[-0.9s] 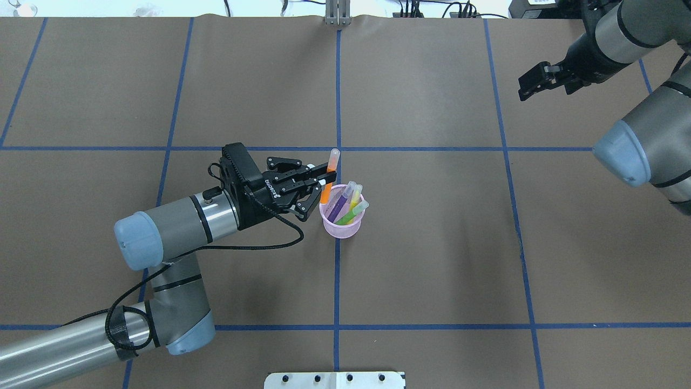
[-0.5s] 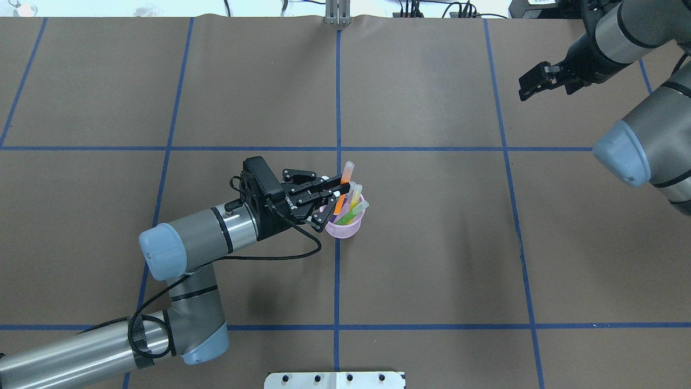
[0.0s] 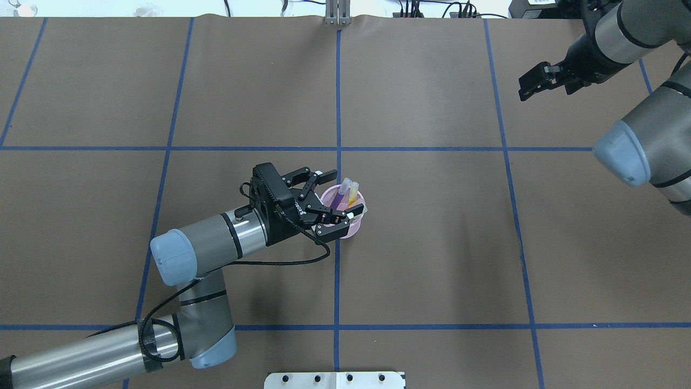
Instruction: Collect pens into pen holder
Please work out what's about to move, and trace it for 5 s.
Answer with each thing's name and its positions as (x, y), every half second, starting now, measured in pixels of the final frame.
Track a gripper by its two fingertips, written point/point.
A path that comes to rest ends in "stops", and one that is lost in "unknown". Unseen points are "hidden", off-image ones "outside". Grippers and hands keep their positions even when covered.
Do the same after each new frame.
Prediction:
robot's left gripper: (338, 174)/(361, 204) (296, 154)/(318, 185) (194, 128)/(214, 152) (68, 109)/(88, 127) outside outside outside outside outside stops
robot's right gripper: (522, 96)/(565, 90) (543, 90)/(586, 81) (625, 99)/(665, 86) outside outside outside outside outside outside outside outside

